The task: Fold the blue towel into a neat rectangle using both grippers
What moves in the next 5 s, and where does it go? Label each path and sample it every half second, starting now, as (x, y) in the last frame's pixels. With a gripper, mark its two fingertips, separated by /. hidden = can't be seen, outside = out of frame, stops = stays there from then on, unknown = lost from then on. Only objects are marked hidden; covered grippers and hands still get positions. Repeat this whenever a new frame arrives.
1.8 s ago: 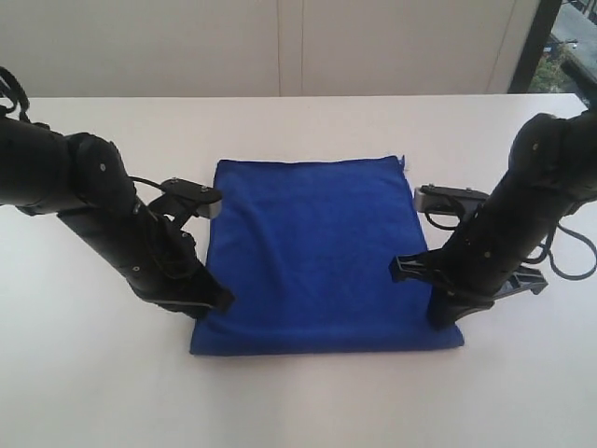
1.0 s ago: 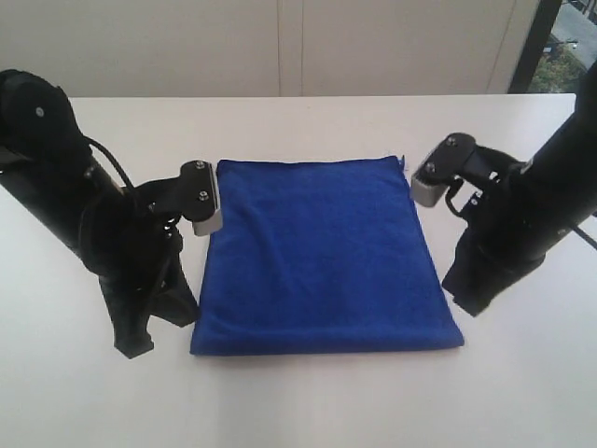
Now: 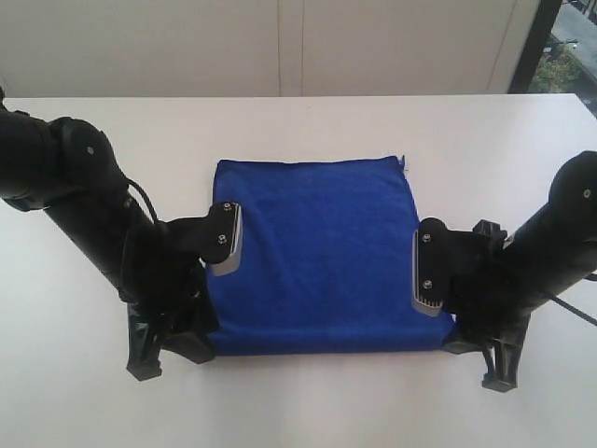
blue towel: (318, 256) (318, 256) (317, 260) (313, 271) (312, 247) (312, 239) (307, 228) (304, 218) (304, 212) stops
robot's left gripper: (209, 326)/(209, 360) (208, 328)/(208, 361) (205, 346)/(205, 353) (200, 344)/(200, 349) (193, 266)/(195, 271) (200, 224)/(202, 228) (195, 181)/(198, 184) (213, 170)/(216, 173) (215, 165)/(218, 168) (217, 161)/(220, 163) (206, 151)/(228, 171)
robot's right gripper: (450, 352)/(449, 311) (447, 359)/(447, 319) (445, 359)/(445, 347) (445, 342)/(445, 339) (443, 262)/(443, 260) (431, 219)/(432, 218) (405, 186)/(405, 185) (389, 164)/(390, 163) (388, 165)/(388, 164) (388, 169)/(389, 168) (381, 179)/(397, 159)

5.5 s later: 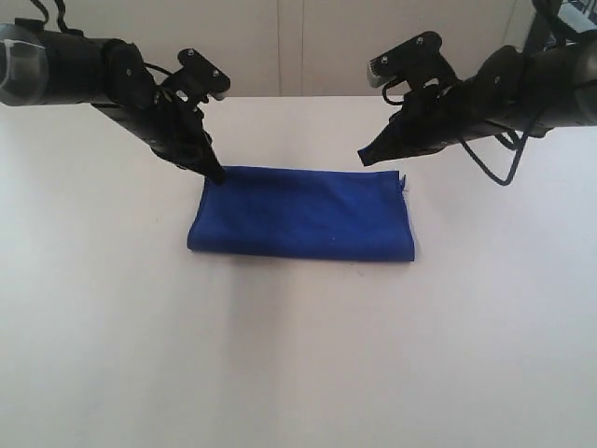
robot's left gripper: (206, 154)/(214, 160) (187, 146)/(189, 146) (230, 166)/(232, 165) (228, 163)/(230, 163) (231, 177)/(233, 177) (215, 162)/(217, 162) (243, 197)/(245, 198) (240, 224)/(242, 224) (217, 203)/(219, 204) (201, 233)/(204, 234) (198, 245)/(201, 245)
robot's right gripper: (389, 140)/(392, 139) (372, 142)/(373, 142) (373, 194)/(373, 194) (373, 193)/(373, 193) (373, 191)/(373, 191) (374, 189)/(374, 189) (379, 205)/(379, 205) stops

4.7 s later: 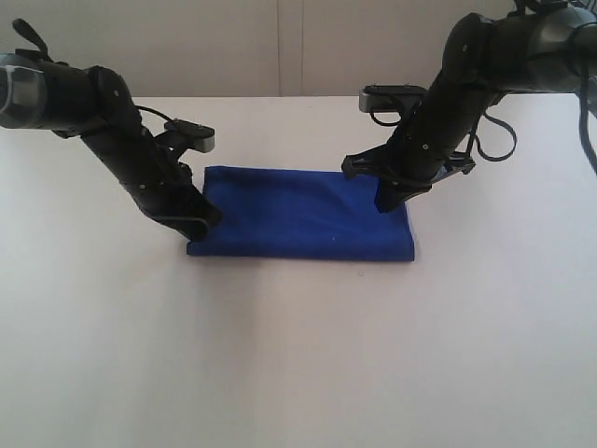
robot's left gripper: (202, 236)/(204, 236) (198, 245)/(200, 246) (213, 211)/(216, 211) (223, 242)/(225, 242) (223, 242)/(225, 242) (219, 244)/(221, 244) stops
robot's right gripper: (379, 206)/(379, 206) (379, 206)/(379, 206) (381, 201)/(381, 201) (334, 219)/(334, 219) (305, 246)/(305, 246) (331, 246)/(331, 246) (369, 240)/(369, 240) (403, 239)/(403, 239) (425, 222)/(425, 222) (355, 183)/(355, 183) (359, 189)/(359, 189)

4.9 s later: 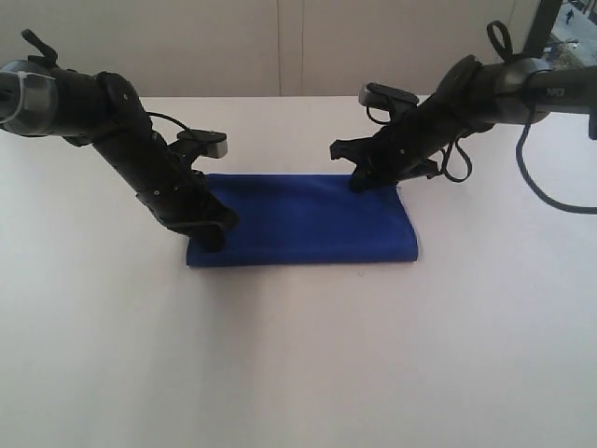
robot's left gripper: (217, 245)/(220, 246) (217, 245)/(220, 246) (217, 245)/(220, 246) (214, 242)/(217, 242) (203, 182)/(206, 182) (81, 218)/(84, 218) outside outside stops
robot's right gripper: (352, 186)/(352, 186) (372, 188)/(372, 188) (400, 162)/(400, 162) (405, 150)/(405, 150) (432, 125)/(432, 125) (479, 185)/(480, 185) outside outside outside outside outside

